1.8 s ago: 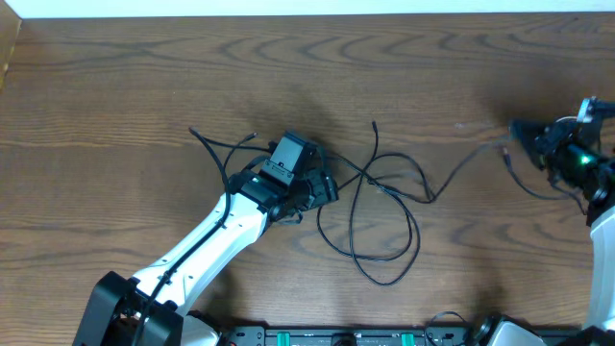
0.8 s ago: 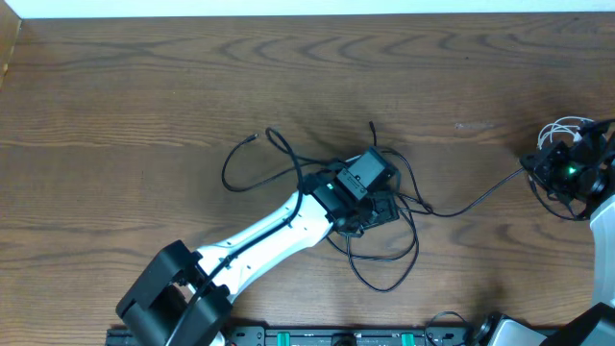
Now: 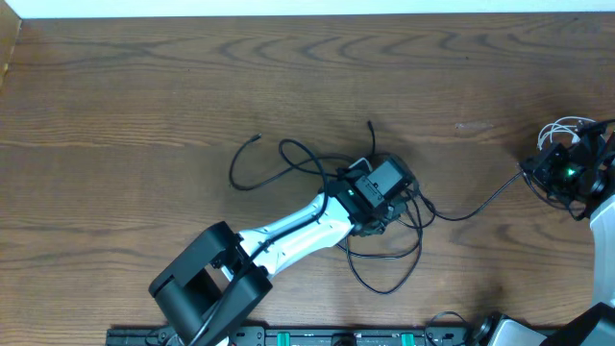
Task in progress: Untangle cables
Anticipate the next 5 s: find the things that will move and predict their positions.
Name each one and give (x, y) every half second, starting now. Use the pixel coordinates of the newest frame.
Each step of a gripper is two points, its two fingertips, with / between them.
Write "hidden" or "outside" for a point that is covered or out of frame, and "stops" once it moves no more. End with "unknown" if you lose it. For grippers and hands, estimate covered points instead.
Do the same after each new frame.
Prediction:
long black cable: (434, 208) (423, 202) (395, 198) (384, 199) (384, 200) (384, 200) (384, 201) (383, 204) (382, 208) (382, 205) (381, 202)
short black cable: (346, 190) (304, 161) (235, 166) (210, 188) (222, 184) (236, 183) (244, 183) (245, 183) (246, 183) (245, 178) (243, 173)
robot's left gripper: (388, 209)/(390, 208) (301, 128)/(302, 127) (137, 150)/(137, 148) (123, 191)/(123, 189) (153, 199)/(159, 179) (201, 189)/(229, 163) (243, 172)/(277, 155) (269, 173)/(298, 160) (279, 165)/(280, 164) (264, 135)/(266, 134) (252, 134)/(253, 133)
robot's right gripper: (525, 160)/(525, 160) (530, 165)/(530, 165) (538, 170)/(538, 170) (524, 160)/(555, 186) (421, 158)/(464, 165) (352, 184)/(381, 177) (329, 204)/(351, 197) (323, 195)/(344, 188) (323, 188)/(349, 184) (300, 182)/(325, 182) (300, 173)/(315, 181)

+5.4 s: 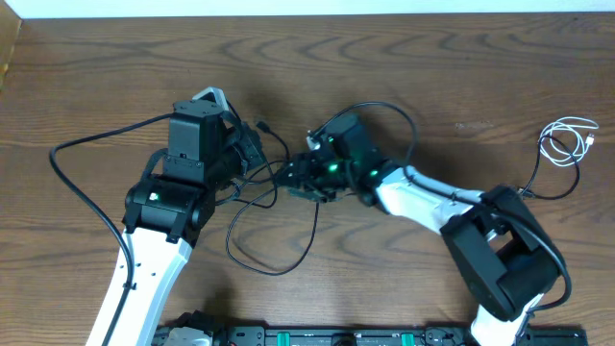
long black cable: (381, 200) (387, 194) (404, 173) (421, 183) (439, 194) (451, 199) (454, 196) (454, 196) (454, 196) (455, 191) (455, 190)
short black cable: (242, 169) (237, 170) (217, 171) (199, 192) (180, 212) (177, 226) (196, 229) (200, 229) (205, 227) stops
robot's left gripper: (252, 137)/(253, 136) (237, 145)/(238, 144) (184, 149)/(185, 147) (119, 167)/(120, 165) (97, 186)/(97, 184) (148, 172)/(148, 170) (193, 180)/(194, 178) (210, 194)/(212, 193) (205, 196)/(215, 189) (194, 206)/(221, 185) (197, 253)/(211, 219)
robot's right gripper: (272, 179)/(287, 189) (291, 177)/(291, 177) (387, 137)/(387, 137) (533, 135)/(533, 135) (577, 158)/(577, 158) (485, 131)/(516, 162) (390, 154)/(421, 165) (342, 176)/(362, 181) (285, 189)/(303, 192) (292, 192)/(292, 192) (292, 192)/(292, 192)

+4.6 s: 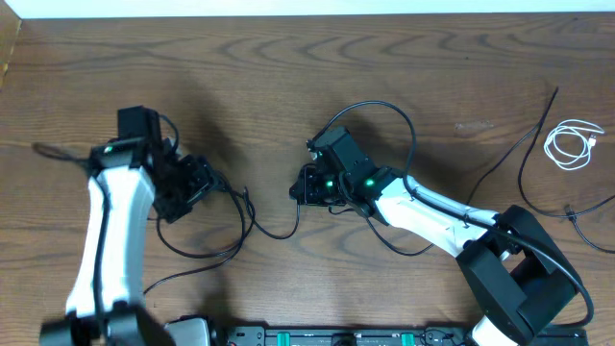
long black cable: (455, 190) (455, 190) (455, 190) (455, 190) (455, 189) (467, 188) (495, 165) (524, 150) (546, 178) (548, 175) (550, 173)
short black cable: (204, 229) (207, 227) (210, 226) (211, 225) (215, 204) (243, 172) (272, 163) (294, 162) (305, 166) (310, 168) (311, 169)
robot's left gripper: (191, 207)/(218, 185) (203, 266)/(211, 231) (218, 273)/(217, 242) (222, 270)/(219, 241) (221, 256)/(221, 251) (234, 187)/(234, 186) (260, 163)/(261, 162) (286, 177)/(287, 176) (291, 180)/(293, 180) (292, 184)/(293, 183) (294, 178)/(294, 177)
robot's right gripper: (292, 192)/(292, 192) (293, 192)/(293, 192) (293, 191)/(293, 191) (293, 191)/(293, 191) (293, 191)/(293, 191) (331, 175)/(331, 175) (411, 139)/(411, 139) (571, 84)/(571, 84) (561, 122)/(592, 160) (465, 132)/(505, 153) (355, 159)/(387, 147)

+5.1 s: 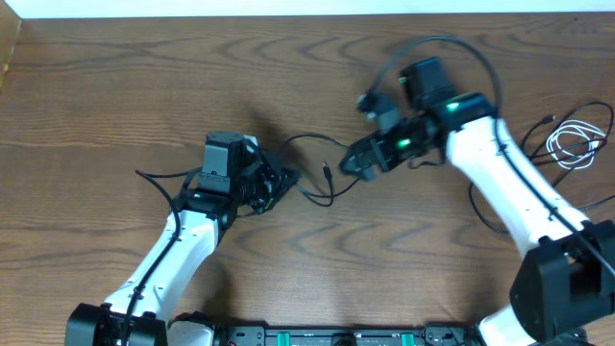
short black cable: (311, 167) (315, 167) (319, 161) (364, 141) (409, 121) (434, 116) (443, 120) stops
robot's left gripper: (297, 174)/(298, 173) (312, 164)/(313, 163) (294, 162)/(296, 145) (286, 185)/(301, 154) (281, 193)/(301, 166) (277, 191)/(300, 168) (239, 202)/(273, 184) (217, 200)/(256, 184) stops
robot's right gripper: (338, 169)/(368, 150) (301, 205)/(315, 181) (310, 186)/(310, 186) (354, 112)/(354, 112) (426, 113)/(426, 113) (458, 112)/(491, 130) (468, 125)/(507, 143) stops

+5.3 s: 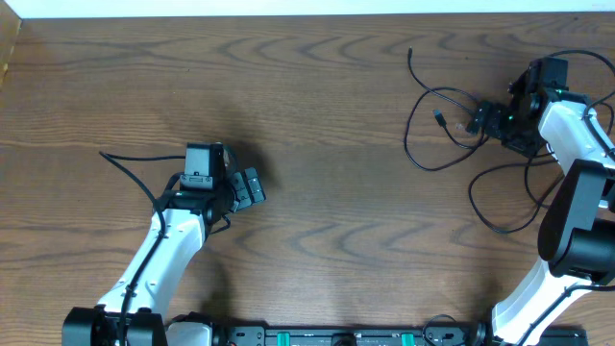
robot's right gripper: (470, 126)/(509, 143) (497, 86)/(543, 103) (527, 68)/(583, 85) (536, 70)/(599, 85) (488, 117)/(551, 123) (456, 143)/(510, 141) (440, 138)/(494, 121) (436, 155)/(491, 136) (434, 176)/(488, 158) (442, 180)/(500, 162) (441, 187)/(500, 170)

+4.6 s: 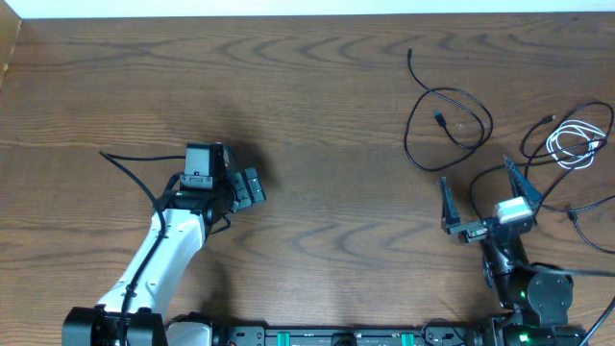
robot's left gripper: (217, 200)/(256, 184) (217, 200)/(256, 184) (217, 200)/(256, 185) (217, 200)/(256, 185) (217, 200)/(256, 185) (217, 200)/(256, 185) (217, 200)/(256, 185) (213, 191)/(253, 175) (196, 170)/(240, 157) (188, 197)/(233, 181) (175, 196)/(222, 182)
robot's right gripper: (443, 180)/(502, 162) (437, 191)/(493, 173) (427, 206)/(479, 187) stops

